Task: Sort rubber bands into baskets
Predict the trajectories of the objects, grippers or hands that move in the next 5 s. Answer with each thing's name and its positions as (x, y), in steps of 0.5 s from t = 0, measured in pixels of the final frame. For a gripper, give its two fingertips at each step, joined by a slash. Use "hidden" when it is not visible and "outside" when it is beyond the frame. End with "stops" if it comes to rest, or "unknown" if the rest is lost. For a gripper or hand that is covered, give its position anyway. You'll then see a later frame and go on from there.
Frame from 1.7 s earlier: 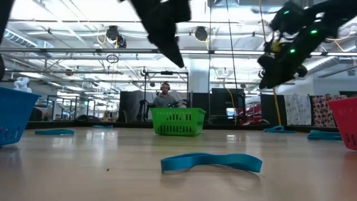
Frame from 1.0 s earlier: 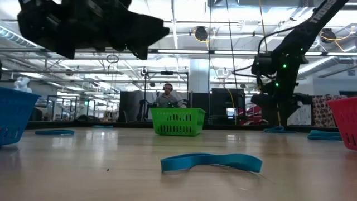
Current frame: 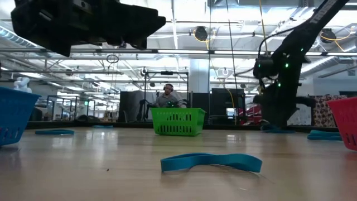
teal rubber band: (272, 128) (263, 95) (300, 56) (329, 31) hidden hidden hidden hidden hidden hidden hidden
robot's left gripper: (164, 19)/(156, 13) (162, 15)/(153, 5) (161, 32)/(152, 24) (163, 35)/(155, 28) (167, 31)/(160, 24) (167, 32)/(160, 25) (167, 33)/(160, 26) (167, 32)/(160, 26) (168, 34)/(162, 28) (169, 39)/(163, 33) (169, 39)/(163, 34)
robot's right gripper: (280, 127)/(280, 127) (263, 93)/(263, 93) (272, 65)/(272, 65) outside outside outside outside (341, 94)/(341, 94) (332, 130)/(333, 128) (317, 135)/(318, 133) (301, 118)/(301, 118)

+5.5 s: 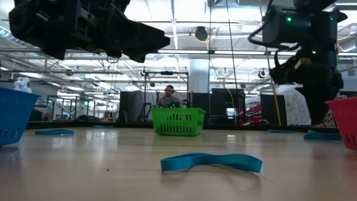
teal rubber band: (325, 134) (324, 135) (306, 127) (309, 129) (312, 131) (313, 133) (311, 134) (301, 111) (295, 104) (291, 102) (303, 114)
teal rubber band: (324, 137) (324, 137) (310, 131) (310, 133) (311, 135) (311, 136) (310, 137) (299, 120) (293, 114) (291, 111) (295, 120)
robot's right gripper: (318, 123)/(319, 123) (314, 137)/(321, 134) (295, 125)/(295, 125) (264, 61)/(264, 61) (309, 107)/(309, 107) (314, 119)/(317, 116) (323, 138)/(327, 135) (316, 115)/(316, 115) (302, 100)/(302, 100) (300, 100)/(300, 100) (295, 101)/(298, 101)

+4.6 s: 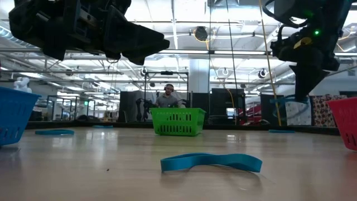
teal rubber band: (290, 102) (306, 118) (323, 134) (317, 128) (295, 107) (347, 41) hidden hidden hidden hidden hidden
teal rubber band: (290, 111) (297, 122) (303, 134) stops
robot's left gripper: (168, 43)/(162, 37) (168, 43)/(162, 37) (168, 43)/(162, 37) (168, 43)/(162, 37) (168, 43)/(162, 37) (168, 43)/(162, 37) (168, 43)/(162, 37) (166, 51)/(159, 44) (155, 64)/(146, 55) (148, 44)/(134, 32) (147, 67)/(137, 59)
robot's right gripper: (300, 100)/(300, 100) (292, 105)/(296, 105) (316, 130)/(321, 128) (313, 139)/(314, 138) (293, 103)/(293, 103) outside outside outside (334, 14)/(330, 34) (247, 50)/(244, 65) (200, 121)/(192, 122)

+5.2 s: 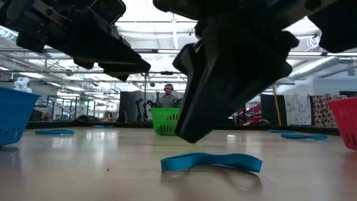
teal rubber band: (211, 162) (208, 163) (263, 68) hidden hidden hidden hidden hidden hidden hidden hidden
robot's left gripper: (148, 67)/(137, 59) (148, 67)/(137, 59) (148, 67)/(137, 59) (148, 68)/(137, 59) (148, 68)/(137, 59) (148, 67)/(137, 59) (149, 68)/(139, 60) (152, 92)/(152, 94) (135, 105)/(138, 105) (146, 101)/(149, 99) (149, 101)/(151, 98)
robot's right gripper: (191, 135)/(184, 133) (212, 184)/(206, 179) (252, 72)/(252, 72) outside outside outside (353, 69)/(345, 70) (208, 86)/(210, 86) (190, 108)/(193, 108) (188, 128)/(191, 128) (195, 130)/(195, 130)

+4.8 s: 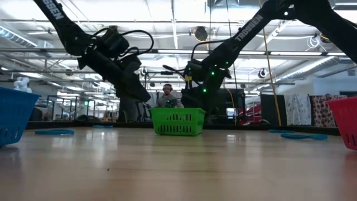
teal rubber band: hidden hidden hidden hidden hidden hidden (186, 55) (201, 21) (199, 20) (200, 20) (210, 32)
robot's left gripper: (148, 101)/(150, 98) (147, 105)/(148, 102) (150, 104)/(152, 104) (161, 127)/(162, 129) (157, 135)/(157, 135) (154, 108)/(154, 108) (184, 59)/(183, 59) (195, 22)/(195, 22) outside outside (208, 13)/(208, 10)
robot's right gripper: (193, 130)/(195, 130) (195, 108)/(195, 108) (201, 91)/(201, 91) (202, 93)/(202, 93) (200, 92)/(200, 92) (217, 94)/(217, 94) (219, 70)/(218, 70) (237, 19)/(221, 24) (224, 20)/(208, 25) (214, 13)/(204, 17) (210, 14)/(210, 14)

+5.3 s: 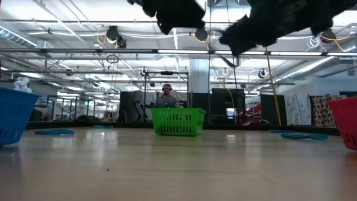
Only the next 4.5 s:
teal rubber band: (225, 49) (330, 82) hidden hidden hidden hidden hidden hidden hidden hidden
blue plastic basket: (16, 116) (16, 116) (16, 116) (16, 116) (16, 116) (16, 116) (16, 116) (16, 116) (15, 108) (19, 114)
robot's left gripper: (205, 23)/(204, 13) (133, 88)/(131, 92) (111, 97)/(111, 102) (111, 101)/(116, 104) (105, 122)/(110, 124) (103, 128)/(107, 131) (107, 126)/(107, 126) (109, 105)/(111, 106) (116, 124)/(123, 127) (111, 128)/(121, 131)
robot's right gripper: (220, 40)/(219, 41) (343, 86)/(343, 86) outside outside outside outside outside outside outside outside

